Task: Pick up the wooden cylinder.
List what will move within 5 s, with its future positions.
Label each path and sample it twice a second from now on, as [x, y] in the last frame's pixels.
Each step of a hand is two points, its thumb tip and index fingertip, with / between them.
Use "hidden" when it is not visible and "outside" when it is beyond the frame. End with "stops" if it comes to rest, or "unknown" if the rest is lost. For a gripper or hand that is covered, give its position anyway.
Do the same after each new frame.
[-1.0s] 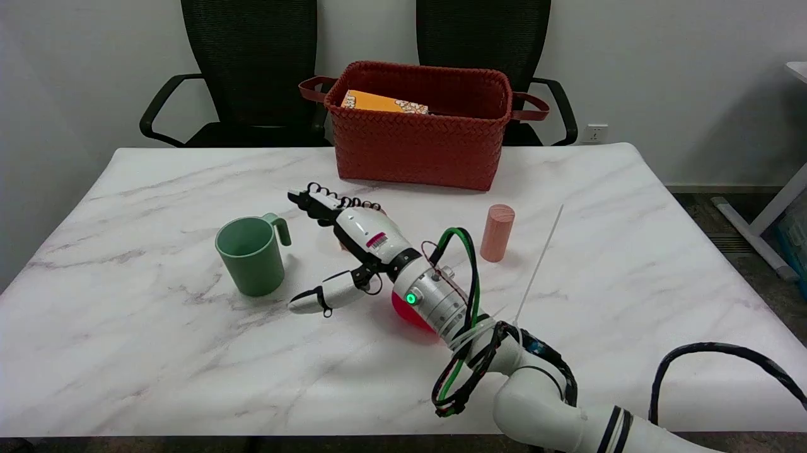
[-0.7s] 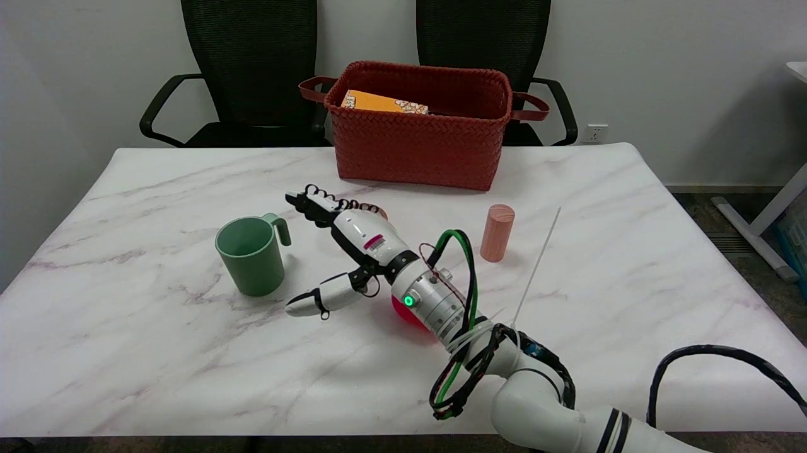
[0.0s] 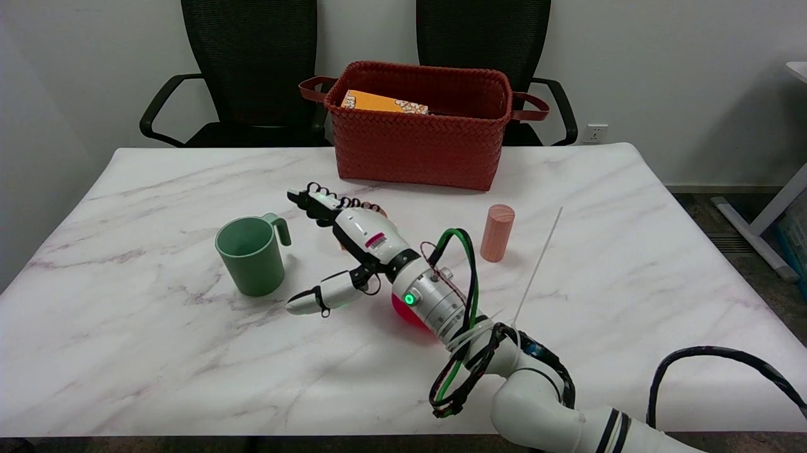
white five-fingered robot hand: [288, 306]/[289, 194] [304, 276]/[311, 162] [340, 243]/[363, 131] [384, 211]/[420, 106] [418, 189]/[465, 94] [439, 183]/[493, 104] [460, 177]/[522, 113] [473, 178]/[536, 125] [474, 187]/[530, 143] [472, 196]/[525, 156] [472, 203]/[522, 165]

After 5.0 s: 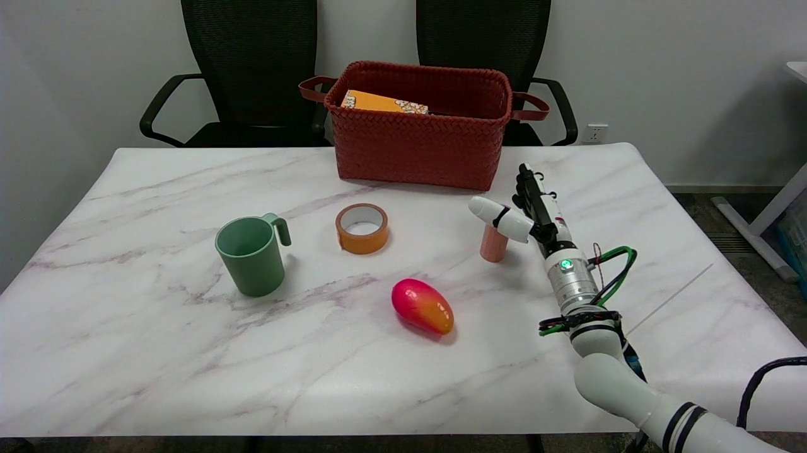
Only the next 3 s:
pink wooden cylinder: [497, 233] [497, 233] [497, 233] [497, 233] [497, 233] [514, 249] [520, 247]
white five-fingered robot hand: [472, 203]/[522, 165] [469, 210]/[518, 174] [465, 215]/[512, 179] [463, 216]/[509, 182] [463, 216]/[508, 184] [469, 209]/[485, 213] [477, 204]/[492, 210]

